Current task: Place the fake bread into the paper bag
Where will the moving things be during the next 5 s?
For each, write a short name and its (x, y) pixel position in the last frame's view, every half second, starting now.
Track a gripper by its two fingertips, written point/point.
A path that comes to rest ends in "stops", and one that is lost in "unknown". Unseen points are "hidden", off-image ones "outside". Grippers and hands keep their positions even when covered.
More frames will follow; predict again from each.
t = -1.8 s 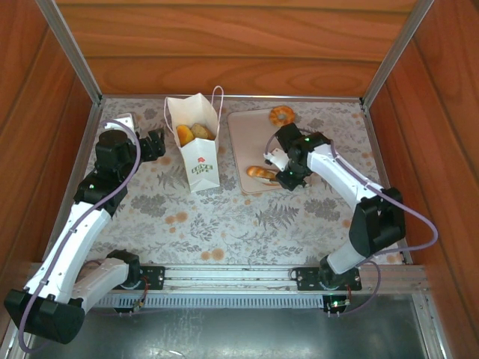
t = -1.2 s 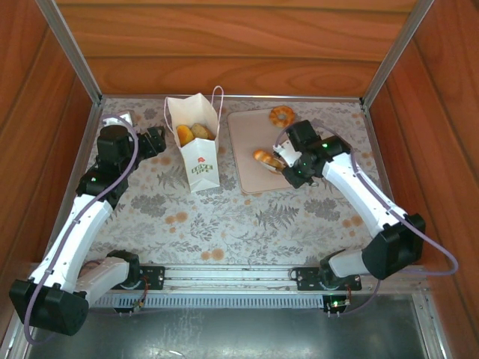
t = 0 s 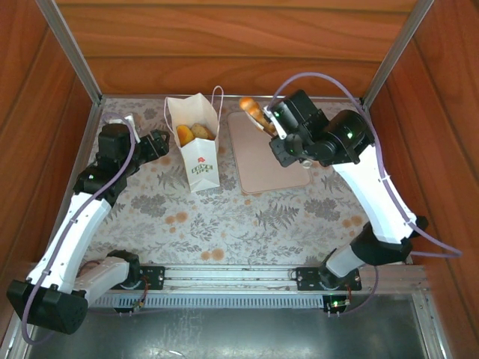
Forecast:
long twisted bread roll: (255, 113) (219, 84) (206, 90) (199, 105) (193, 119) (193, 129) (192, 133) stops
metal tongs with white tips: (275, 135) (242, 114) (229, 117) (221, 126) (214, 134) (212, 136) (216, 130) (252, 117) (293, 117) (300, 131) (297, 125)
robot's left gripper: (147, 141)/(169, 134) (159, 126)/(179, 121) (156, 127)/(172, 124) (152, 129)/(168, 126) (151, 128)/(167, 126) (151, 128)/(167, 127) (151, 128)/(169, 126) (141, 129)/(166, 126) (132, 145)/(162, 142) (132, 144)/(162, 143) (138, 137)/(166, 136)
robot's right gripper: (279, 145)/(288, 140) (250, 124)/(259, 117) (210, 121)/(218, 115) (212, 134)/(219, 128) (219, 141)/(228, 133) (218, 143)/(232, 131) (219, 138)/(233, 127) (241, 132)/(259, 121) (290, 129)/(308, 128) (301, 138)/(314, 141) (296, 125)/(307, 126)

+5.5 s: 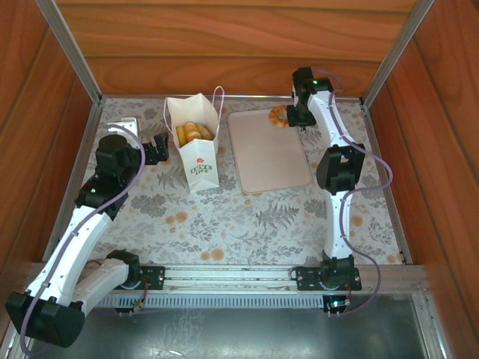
ring-shaped bread: (281, 116) (282, 115) (282, 115) (280, 101) (275, 84) (246, 71) (192, 74) (181, 97) (186, 113) (190, 120) (192, 124)
metal tongs with white tips: (294, 120) (294, 120) (294, 120) (296, 115) (295, 108) (276, 105) (228, 105) (213, 119) (216, 129) (219, 131) (219, 131)
robot's left gripper: (137, 134)/(166, 133) (137, 133)/(166, 133) (137, 132)/(166, 132) (135, 128)/(164, 125) (151, 120)/(174, 117) (155, 130)/(173, 128) (153, 131)/(170, 129) stops
robot's right gripper: (293, 125)/(304, 125) (293, 130)/(302, 129) (294, 129)/(300, 128) (296, 120)/(302, 119) (297, 118)/(304, 117) (275, 116)/(282, 114) (225, 117)/(231, 115) (214, 132)/(220, 130) (217, 139)/(223, 136) (225, 141)/(231, 138) (225, 141)/(231, 138)

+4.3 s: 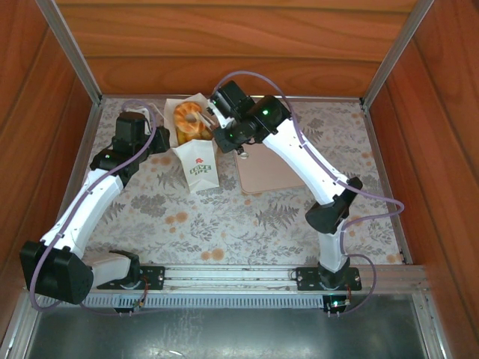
ring-shaped bread: (189, 118) (191, 123) (193, 127) stops
metal tongs with white tips: (219, 131) (219, 131) (220, 132) (220, 131) (225, 121) (250, 125) (265, 149) (274, 173) (274, 181) (273, 189) (272, 194)
robot's left gripper: (153, 134)/(168, 132) (154, 134)/(168, 132) (154, 134)/(168, 132) (154, 134)/(168, 132) (154, 133)/(172, 130) (146, 129)/(168, 124) (125, 144)/(153, 136) (120, 166)/(147, 155) (120, 166)/(146, 154) stops
robot's right gripper: (222, 141)/(228, 138) (225, 141)/(231, 138) (224, 141)/(232, 136) (222, 140)/(232, 134) (226, 131)/(236, 126) (247, 133)/(258, 128) (275, 158)/(286, 154) (270, 183)/(280, 180) (271, 190)/(280, 188) (270, 200)/(280, 199) (266, 202)/(281, 201)

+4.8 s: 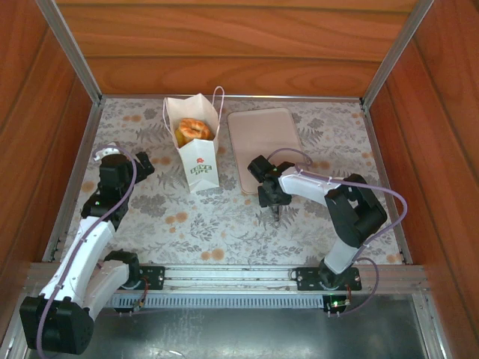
robot's left gripper: (119, 166)/(144, 154) (118, 164)/(144, 151) (118, 164)/(144, 151) (118, 163)/(143, 151) (103, 168)/(130, 155) (100, 172)/(127, 162) (112, 165)/(138, 158) (120, 164)/(146, 161) (120, 160)/(146, 157) stops
robot's right gripper: (267, 201)/(280, 200) (265, 200)/(283, 199) (263, 197)/(286, 196) (271, 180)/(298, 180) (307, 172)/(336, 176) (318, 165)/(344, 172) (313, 159)/(338, 164) (312, 156)/(337, 160) (311, 156)/(337, 160) (311, 156)/(336, 161) (312, 162)/(337, 167)

